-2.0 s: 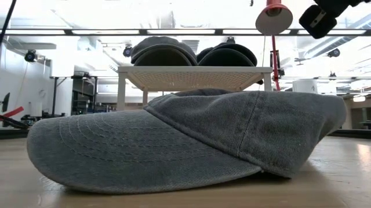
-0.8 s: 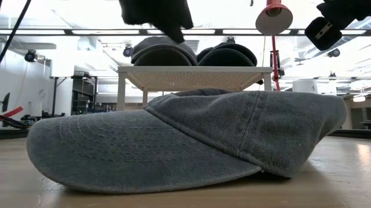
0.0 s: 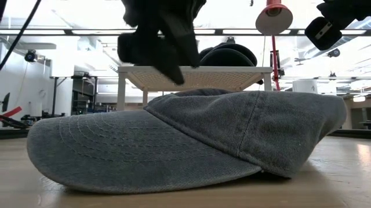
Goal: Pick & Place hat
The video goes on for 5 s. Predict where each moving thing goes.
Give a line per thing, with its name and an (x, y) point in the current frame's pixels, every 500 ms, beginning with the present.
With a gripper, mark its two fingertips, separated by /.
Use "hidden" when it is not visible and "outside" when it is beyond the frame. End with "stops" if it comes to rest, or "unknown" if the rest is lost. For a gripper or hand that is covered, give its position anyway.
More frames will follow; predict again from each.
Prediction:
grey baseball cap: (187, 142) (187, 142) (183, 142) (173, 134) (194, 83) (229, 9) hidden hidden hidden (177, 13) (174, 22)
robot's left gripper: (187, 65)/(203, 47) (181, 89)/(198, 74) (177, 109)/(192, 97) (181, 104)/(182, 103) (202, 41)/(202, 41) outside outside outside outside outside (153, 3)/(153, 3)

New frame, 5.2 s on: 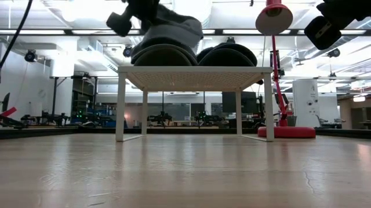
grey baseball cap: (172, 29) (168, 39) stops
robot's left gripper: (155, 12)/(155, 12) (152, 26)/(152, 26) (151, 30)/(153, 26) (144, 16)/(149, 8) outside outside outside outside outside outside outside

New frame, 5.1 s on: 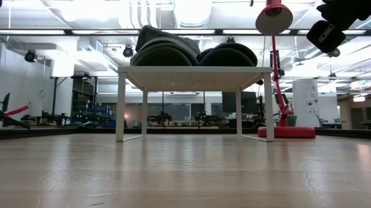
dark blue baseball cap: hidden hidden hidden (119, 5) (178, 3) (246, 11) (268, 23) (264, 32) (250, 17) (243, 6) (240, 5)
robot's left gripper: outside outside outside (65, 3)/(65, 3) outside outside outside outside outside outside outside
robot's right gripper: (324, 4)/(320, 9) (320, 6)/(317, 11) (319, 6)/(316, 11) outside/(328, 3) outside outside outside outside/(319, 10) outside/(327, 17) outside/(309, 3) outside/(301, 7)

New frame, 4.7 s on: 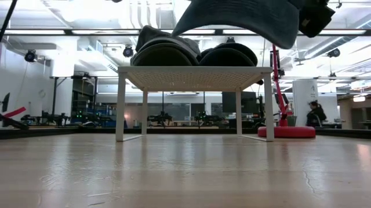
dark blue baseball cap: (242, 7) (238, 3) hidden hidden hidden hidden hidden hidden hidden hidden (223, 0)
robot's right gripper: outside/(303, 7) outside outside outside outside outside outside outside outside outside outside

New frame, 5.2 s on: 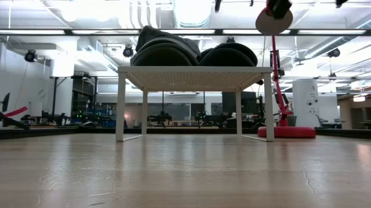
dark blue baseball cap: (223, 0) (229, 11) (224, 28) (224, 31) (223, 34) (226, 32) (226, 32) (225, 32) (224, 32) (224, 19) hidden
robot's right gripper: outside outside (236, 12)/(236, 12) (234, 18)/(234, 19) (235, 16)/(234, 20) (239, 9)/(238, 18) (239, 8)/(238, 17) (240, 4)/(239, 15) (239, 7)/(237, 14) (240, 0)/(240, 1) outside

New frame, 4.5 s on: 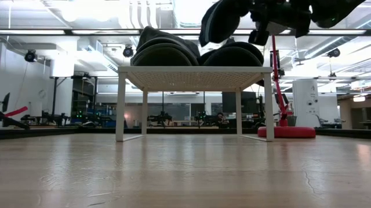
robot's right gripper: (240, 0)/(240, 1) outside outside outside outside outside outside outside outside outside outside

